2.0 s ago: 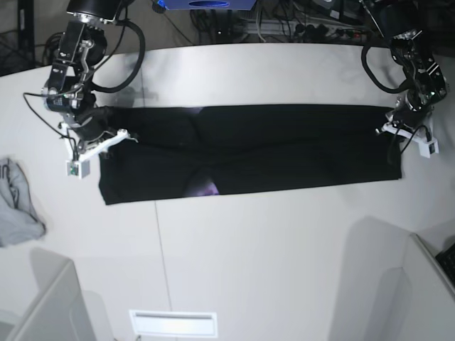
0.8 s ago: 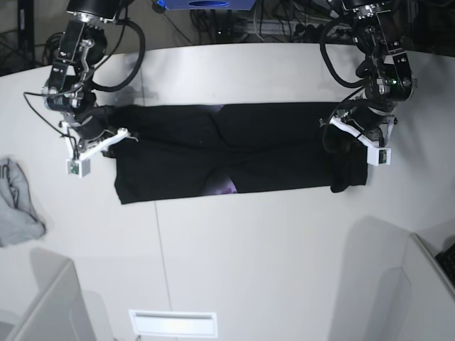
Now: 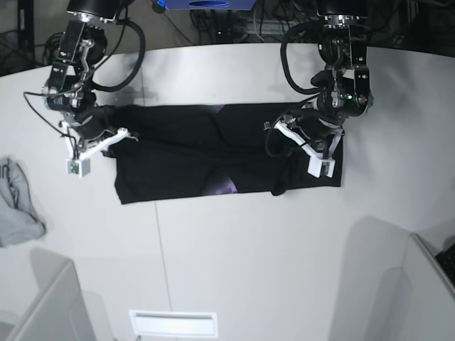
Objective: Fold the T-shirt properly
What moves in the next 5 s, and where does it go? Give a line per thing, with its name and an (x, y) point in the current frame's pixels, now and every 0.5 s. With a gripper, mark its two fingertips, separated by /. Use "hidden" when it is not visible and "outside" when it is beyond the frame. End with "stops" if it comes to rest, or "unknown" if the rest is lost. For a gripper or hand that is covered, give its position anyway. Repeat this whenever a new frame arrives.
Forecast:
robot's left gripper: (281, 155)/(278, 155) (260, 155)/(257, 155) (258, 154)/(255, 154) (263, 157)/(237, 154) (294, 164)/(285, 164) (383, 132)/(383, 132) (389, 131)/(388, 131) (377, 132)/(377, 132) (359, 138)/(359, 138) (335, 140)/(334, 140) (330, 142)/(330, 142)
robot's right gripper: (113, 160)/(113, 160) (113, 160)/(113, 160) (113, 161)/(113, 161) (113, 161)/(113, 160) (112, 163)/(112, 163) (133, 171)/(108, 166) (128, 172)/(104, 166) (137, 162)/(114, 158) (147, 159)/(126, 158) (138, 161)/(136, 161) (131, 159)/(129, 159)

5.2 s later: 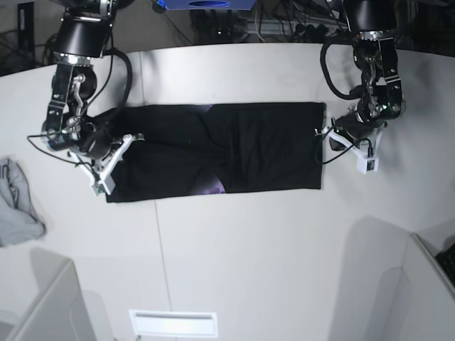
black T-shirt with sun print: (213, 150) (214, 151) (231, 153) (246, 154) (256, 155) (261, 154) stops
robot's left gripper: (331, 148)/(331, 148) (307, 156)/(307, 156) (296, 161)/(296, 161) (301, 161)/(301, 161) (309, 160)/(309, 160) (310, 160)/(310, 160) (320, 156)/(320, 156) (384, 128)/(384, 128) (420, 114)/(420, 114) stops
robot's right gripper: (129, 163)/(127, 163) (138, 167)/(136, 167) (187, 175)/(185, 176) (230, 180)/(227, 181) (257, 174)/(255, 175) (292, 161)/(290, 162) (296, 164)/(293, 165) (291, 168)/(289, 168) (293, 168)/(280, 169) (307, 155)/(285, 159) (348, 144)/(327, 157)

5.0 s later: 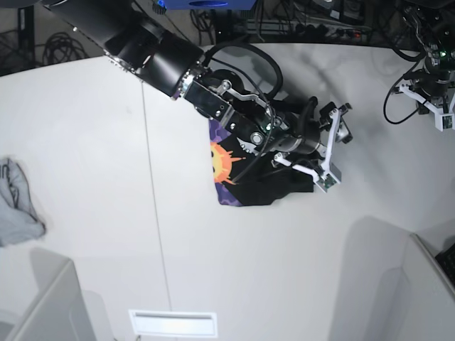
black T-shirt with sun print: (264, 153) (268, 154) (270, 154) (270, 154) (270, 154) (264, 152) (248, 147) (232, 141) (222, 133) (218, 128) (212, 128)
robot's left gripper: (419, 114)/(419, 114) (419, 114)/(419, 114) (386, 128)/(386, 128) (384, 155)/(354, 161) (329, 157)/(303, 164) (306, 150)/(299, 151) (294, 151)/(290, 150) (262, 158)/(258, 155) (243, 158)/(241, 153) (227, 164)/(226, 158) (206, 159)/(206, 153)
robot's right gripper: (348, 144)/(327, 157) (309, 186)/(297, 190) (271, 186)/(270, 186) (204, 186)/(204, 186) (195, 173)/(194, 173) (167, 165)/(166, 165) (135, 148)/(135, 148) (86, 124)/(85, 123) (67, 110)/(66, 110) (65, 106)/(64, 105) (65, 106)/(64, 105)

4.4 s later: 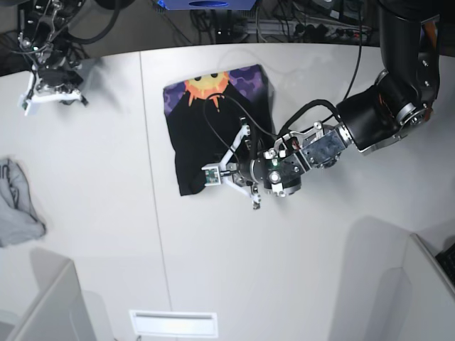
black T-shirt with sun print: (220, 129) (213, 128) (209, 129) (211, 138) stops
robot's left gripper: (229, 163)/(228, 157) (206, 162)/(206, 156) (212, 166)/(212, 160) (200, 238)/(185, 192) (270, 211)/(270, 211) (298, 142)/(298, 142) (318, 62)/(318, 62) outside outside outside outside
robot's right gripper: (68, 106)/(67, 106) (65, 106)/(64, 105) (65, 106)/(65, 105) (72, 110)/(71, 110) (76, 121)/(75, 121) (68, 121)/(67, 121) (75, 59)/(74, 59) (90, 12)/(90, 13) outside outside outside

